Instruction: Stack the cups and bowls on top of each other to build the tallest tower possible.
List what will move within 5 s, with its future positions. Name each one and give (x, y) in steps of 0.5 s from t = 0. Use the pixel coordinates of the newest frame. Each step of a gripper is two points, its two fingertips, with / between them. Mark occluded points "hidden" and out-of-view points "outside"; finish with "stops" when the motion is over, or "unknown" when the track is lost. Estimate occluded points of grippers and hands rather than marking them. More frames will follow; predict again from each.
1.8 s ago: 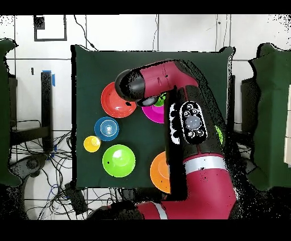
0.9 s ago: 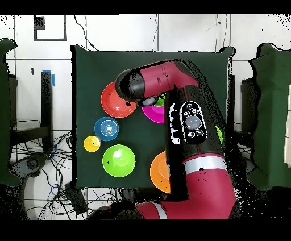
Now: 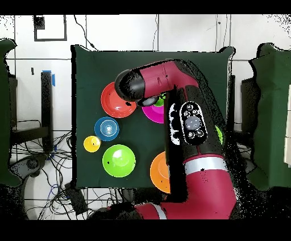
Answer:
gripper: (154, 91)/(154, 91) (154, 93)/(154, 93) (153, 96)/(153, 96) (152, 98)/(152, 98) (152, 99)/(152, 99) (153, 99)/(153, 99) (153, 99)/(153, 99) (151, 98)/(151, 98) stops

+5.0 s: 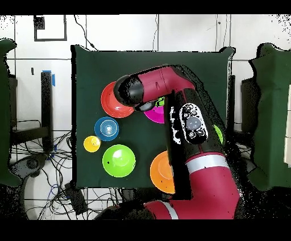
gripper: (149, 98)/(149, 98) (149, 98)/(149, 98) (149, 98)/(149, 98) (149, 98)/(149, 98) (149, 98)/(149, 98) (150, 98)/(150, 98) (150, 98)/(150, 98) (153, 98)/(153, 98) (151, 101)/(151, 101) (150, 101)/(150, 100) (144, 102)/(152, 98)

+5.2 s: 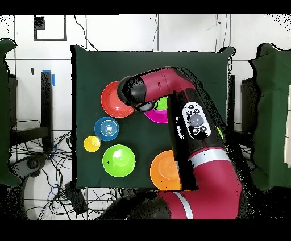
gripper: (143, 102)/(151, 98) (143, 101)/(152, 97) (146, 95)/(154, 91) (144, 97)/(153, 93) (131, 106)/(139, 101) (119, 113)/(126, 108) (119, 118)/(126, 113) (120, 120)/(127, 115) (123, 121)/(130, 115) (125, 127)/(132, 122) (126, 134)/(133, 129)

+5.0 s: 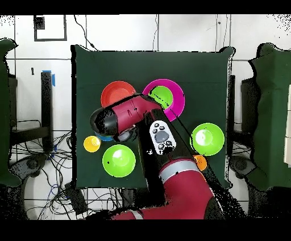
gripper: (126, 133)/(133, 128) (126, 138)/(133, 134) (122, 143)/(129, 138) (120, 146)/(127, 141) (123, 146)/(130, 140) (126, 146)/(132, 140) (127, 146)/(133, 140) (127, 147)/(133, 141) (127, 152)/(133, 146) (126, 157)/(132, 151) (124, 156)/(130, 150)

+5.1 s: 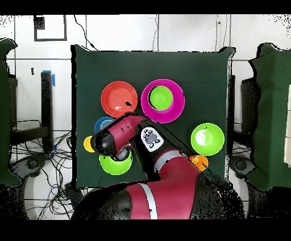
green bowl: (116, 158) (116, 159) (115, 160) (116, 158) (118, 151) (120, 148) (122, 146) (117, 141) (114, 135) (115, 124) (115, 107)
gripper: (124, 155)/(130, 149) (122, 150)/(126, 146) (124, 148)/(124, 148) (124, 147)/(124, 147) (129, 143)/(129, 143) (133, 141)/(133, 141) (136, 140)/(136, 140) (132, 134)/(132, 134) (128, 128)/(128, 128) (129, 119)/(129, 119) (133, 99)/(133, 99)

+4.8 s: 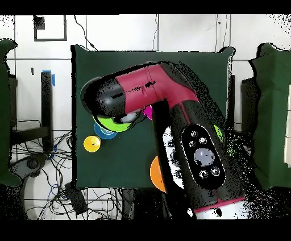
green bowl: (114, 111) (116, 100) (119, 94) (130, 87) (149, 89) (156, 86) (149, 77) (147, 72) (151, 70) (154, 71) (156, 72)
gripper: (132, 104)/(132, 104) (134, 93)/(134, 93) (138, 85)/(138, 85) (150, 78)/(150, 78) (169, 82)/(169, 82) (176, 78)/(176, 78) (168, 67)/(168, 67) (167, 63)/(167, 63) (172, 61)/(172, 61) (174, 62)/(174, 62) (176, 63)/(176, 63)

